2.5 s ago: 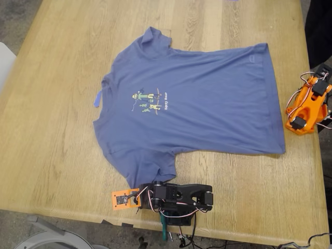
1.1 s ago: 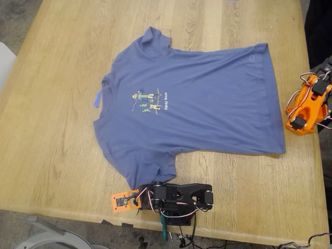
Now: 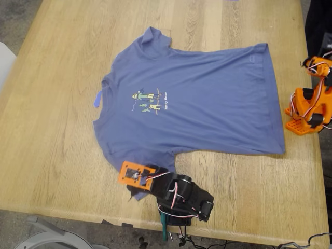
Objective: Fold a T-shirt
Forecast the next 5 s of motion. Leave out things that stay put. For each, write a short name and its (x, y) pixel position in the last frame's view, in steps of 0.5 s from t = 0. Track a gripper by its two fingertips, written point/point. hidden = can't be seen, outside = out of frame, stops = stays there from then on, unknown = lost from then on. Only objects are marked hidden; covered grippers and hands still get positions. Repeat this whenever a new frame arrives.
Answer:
left gripper: (132, 195)/(133, 192) (137, 164)/(139, 162) (123, 136)/(123, 129) (109, 132)/(109, 125) (101, 135)/(101, 128) (99, 136)/(100, 129) (98, 137)/(99, 130) (101, 133)/(102, 129) (103, 129)/(105, 127) stops
right gripper: (303, 65)/(305, 62) (293, 49)/(294, 45) (246, 38)/(246, 32) (204, 59)/(207, 51) (190, 75)/(193, 64) (191, 87)/(193, 75) (192, 99)/(193, 87) (196, 107)/(198, 95) (210, 116)/(212, 104) (213, 126)/(215, 113) (202, 127)/(204, 115)

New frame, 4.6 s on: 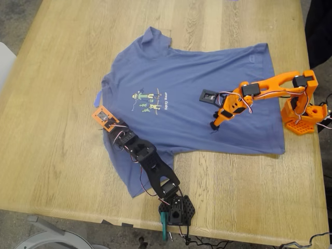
blue T-shirt: (184, 105) (184, 105) (184, 104) (185, 103) (191, 99) (201, 93) (210, 89) (214, 87) (215, 85) (214, 83) (213, 82)
left gripper: (104, 129)/(105, 127) (105, 129)/(107, 126) (110, 127)/(111, 125) (121, 122)/(123, 120) (148, 112)/(150, 111) (187, 105)/(190, 105) (229, 108)/(231, 109) (242, 119)/(244, 121) (246, 126)/(248, 128) (242, 120)/(244, 122) (229, 113)/(231, 115)
right gripper: (213, 128)/(215, 115) (201, 127)/(203, 115) (195, 128)/(197, 115) (190, 125)/(192, 117) (188, 115)/(188, 112) (190, 99)/(190, 96) (202, 80)/(202, 77) (210, 75)/(210, 73) (213, 74)/(213, 72) (216, 75)/(216, 72) (218, 76)/(218, 73)

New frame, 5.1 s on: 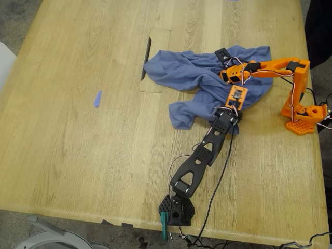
blue T-shirt: (213, 81) (212, 81) (206, 80) (203, 77) (203, 70) (204, 63) (208, 53) (219, 50) (238, 60) (267, 70) (276, 92)
left gripper: (227, 112)/(229, 113) (224, 114)/(226, 115) (215, 99)/(217, 100) (206, 81)/(208, 81) (200, 70)/(203, 70) (193, 60)/(196, 60) (188, 52)/(191, 52) (193, 52)/(196, 53) (213, 62)/(216, 63) (245, 82)/(248, 84) (271, 119)/(273, 122)
right gripper: (219, 76)/(219, 74) (221, 80)/(221, 77) (218, 74)/(218, 71) (220, 61)/(220, 58) (219, 35)/(220, 32) (225, 14)/(226, 12) (236, 1)/(238, 0) (249, 2)/(251, 1) (264, 5)/(266, 2) (298, 12)/(300, 8) (305, 36)/(307, 32)

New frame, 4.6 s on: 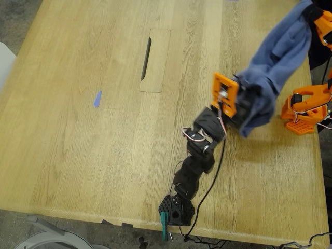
blue T-shirt: (273, 72) (277, 97) (265, 115) (252, 123) (238, 122) (218, 111) (204, 102) (192, 92) (186, 83) (192, 88) (197, 92)
left gripper: (253, 87)/(255, 89) (276, 127)/(277, 130) (269, 124)/(271, 127) (245, 117)/(247, 119) (206, 112)/(209, 113) (175, 92)/(178, 91) (157, 81)/(160, 81) (144, 74)/(146, 73) (141, 67)/(144, 66) (156, 78)/(159, 78) (169, 92)/(172, 92)
right gripper: (305, 14)/(307, 10) (306, 41)/(307, 37) (285, 64)/(285, 60) (268, 74)/(268, 70) (245, 66)/(245, 62) (221, 60)/(223, 57) (206, 52)/(208, 50) (195, 43)/(196, 40) (194, 33)/(195, 30) (207, 41)/(207, 38) (220, 54)/(219, 51)

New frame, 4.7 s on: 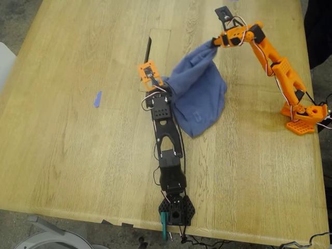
blue T-shirt: (195, 89) (199, 94) (204, 99) (208, 104) (208, 110) stops
left gripper: (162, 83)/(164, 82) (174, 99)/(177, 98) (187, 114)/(190, 114) (200, 130)/(202, 130) (200, 137)/(202, 138) (187, 132)/(201, 140) (186, 133)/(204, 144) (195, 126)/(207, 134) (196, 117)/(200, 118) (194, 115)/(197, 116) (198, 112)/(201, 113)
right gripper: (212, 44)/(212, 41) (225, 60)/(224, 57) (238, 76)/(237, 73) (251, 92)/(250, 89) (252, 103)/(251, 100) (255, 101)/(255, 96) (256, 95)/(256, 90) (244, 88)/(243, 83) (229, 93)/(228, 89) (227, 97)/(225, 93) (225, 93)/(224, 90)

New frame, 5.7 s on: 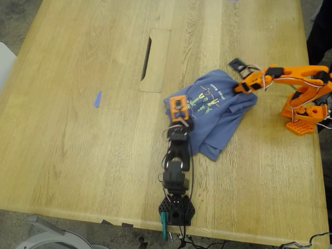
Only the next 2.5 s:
left gripper: (182, 122)/(185, 122) (141, 154)/(143, 152) (121, 187)/(122, 184) (131, 208)/(131, 206) (136, 209)/(137, 206) (139, 209)/(140, 206)
right gripper: (234, 92)/(234, 89) (270, 81)/(271, 78) (299, 77)/(300, 74) (309, 81)/(310, 79) stops

